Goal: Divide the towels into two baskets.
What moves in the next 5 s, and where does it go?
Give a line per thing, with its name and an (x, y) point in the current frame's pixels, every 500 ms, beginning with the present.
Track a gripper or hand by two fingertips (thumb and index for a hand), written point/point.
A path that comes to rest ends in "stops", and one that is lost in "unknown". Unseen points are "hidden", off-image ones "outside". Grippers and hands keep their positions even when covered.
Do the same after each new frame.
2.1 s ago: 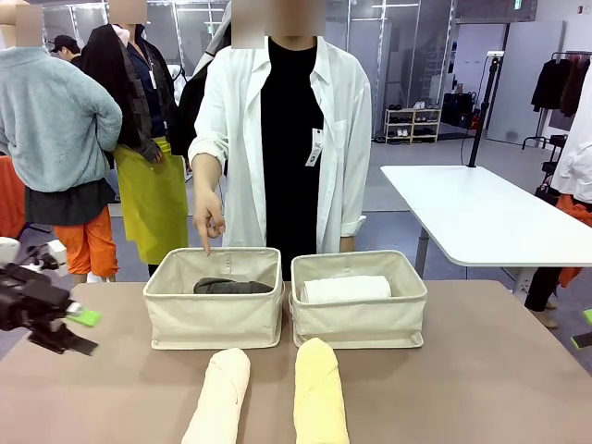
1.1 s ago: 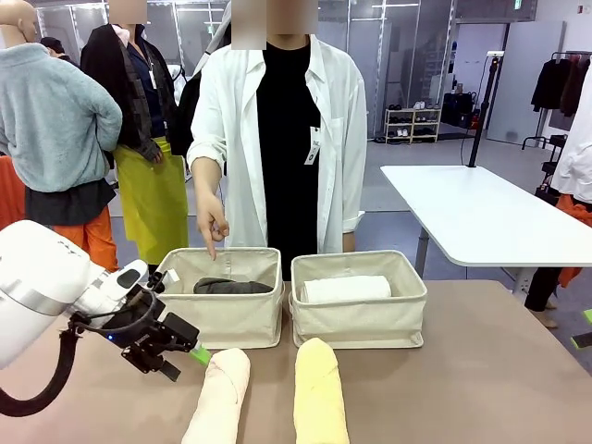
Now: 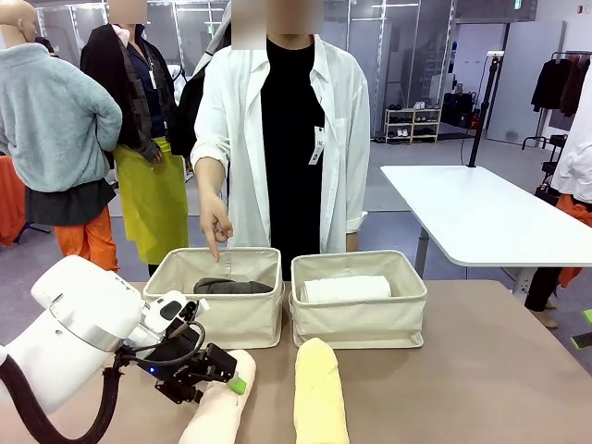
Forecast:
pale pink rolled towel: (220, 404) (225, 405) (212, 389) (177, 364) (150, 353) (150, 349) (174, 287) (202, 268) (213, 277) hidden hidden
robot's left gripper: (242, 390)/(214, 404) (241, 399)/(228, 405) (243, 381)/(230, 385) (195, 356)/(188, 351) (164, 361)/(170, 345) (164, 362)/(170, 346) (184, 281)/(189, 268) (217, 265)/(221, 254) (219, 296)/(227, 276) (219, 290)/(228, 265) (219, 288)/(228, 262)

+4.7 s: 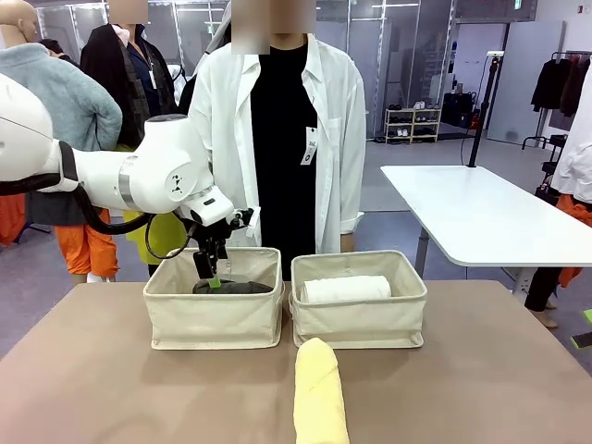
hand on the left: outside outside outside (234, 248)/(225, 260) (235, 249)/(227, 261) (246, 249)/(237, 261) (260, 248)/(250, 261) (273, 247)/(264, 261) (270, 246)/(261, 260) (265, 245)/(256, 260) (251, 245)/(243, 260)
hand on the right: (340, 262)/(345, 275) (340, 262)/(345, 275) (341, 261)/(346, 274) (342, 261)/(347, 274) (339, 259)/(345, 271) (333, 254)/(340, 263) (339, 245)/(349, 258) (358, 234)/(374, 256) (355, 234)/(369, 257) (350, 234)/(364, 258) (338, 236)/(355, 259)
robot's left gripper: (216, 284)/(225, 258) (219, 290)/(228, 264) (219, 288)/(228, 263) (191, 248)/(191, 229) (82, 247)/(95, 246) outside outside stops
robot's right gripper: (575, 342)/(586, 318) (575, 342)/(586, 318) (575, 342)/(586, 318) (575, 342)/(586, 318) (575, 342)/(586, 318) (575, 342)/(586, 318) (575, 342)/(586, 318) (575, 342)/(586, 318) (516, 317)/(508, 292) (444, 311)/(417, 290) (389, 329)/(354, 314)

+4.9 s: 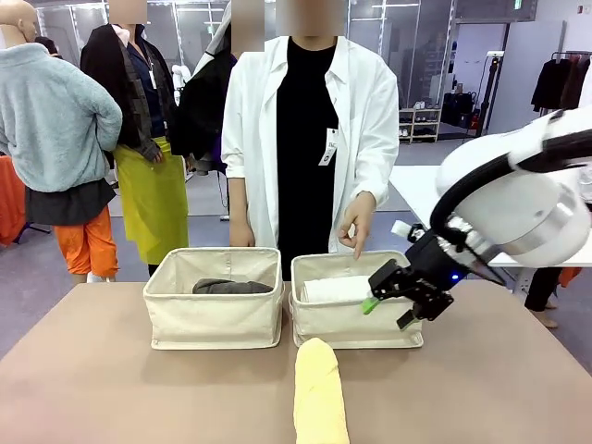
yellow rolled towel: (319, 397) (319, 397) (319, 397) (319, 397) (319, 397) (315, 399) (312, 400) (309, 400) (318, 359) (330, 309) (341, 268)
hand on the left: (253, 245)/(245, 260) (243, 246)/(234, 260) (240, 246)/(231, 260) stops
robot's right gripper: (396, 327)/(362, 311) (372, 346)/(336, 335) (363, 352)/(326, 340) (360, 350)/(324, 339) (348, 370)/(309, 364) (328, 377)/(287, 369) (315, 384)/(285, 381) (302, 383)/(294, 383) (312, 353)/(294, 356) (320, 287)/(307, 297) (312, 257)/(308, 269)

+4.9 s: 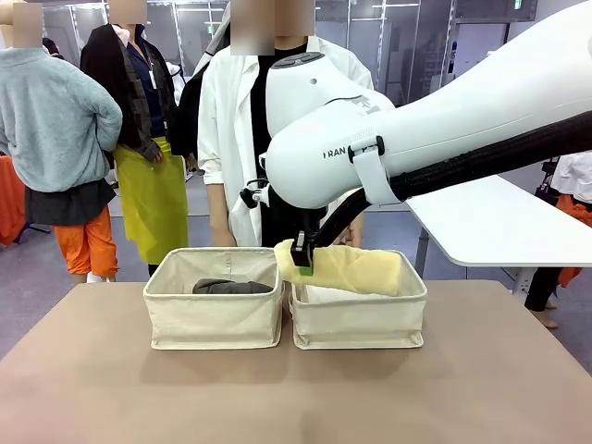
yellow rolled towel: (339, 268) (346, 265) (352, 261) (352, 267) (344, 286) (344, 308) stops
hand on the left: (236, 248)/(228, 262) (235, 248)/(227, 262) (234, 248)/(226, 262) (233, 248)/(225, 262) (232, 249)/(224, 262) (228, 250)/(219, 263) (223, 249)/(215, 262) (226, 249)/(217, 262) (228, 249)/(220, 262) stops
hand on the right: (338, 239)/(355, 259) outside outside outside (336, 244)/(339, 253) (337, 258)/(343, 270) (329, 261)/(334, 274) (332, 261)/(337, 274) stops
robot's right gripper: (310, 258)/(305, 271) (315, 256)/(313, 268) (324, 252)/(323, 264) (327, 263)/(329, 273) (324, 270)/(326, 286) (322, 258)/(325, 282) (325, 259)/(327, 283) (324, 259)/(326, 283) (327, 250)/(327, 273) (376, 245)/(369, 255) (440, 276)/(435, 266)

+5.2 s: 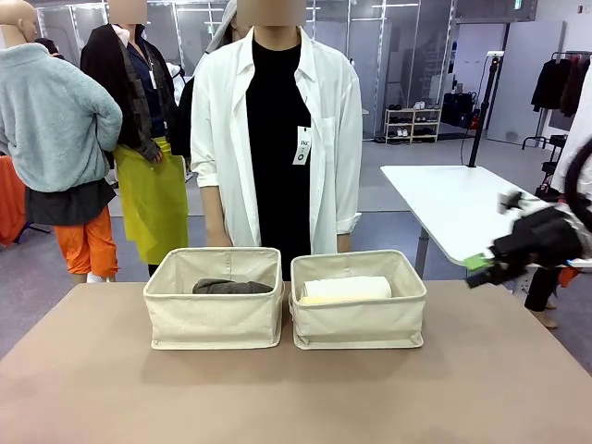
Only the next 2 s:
robot's right gripper: (470, 284)/(470, 265) (557, 315)/(567, 284) (564, 327)/(569, 292) stops

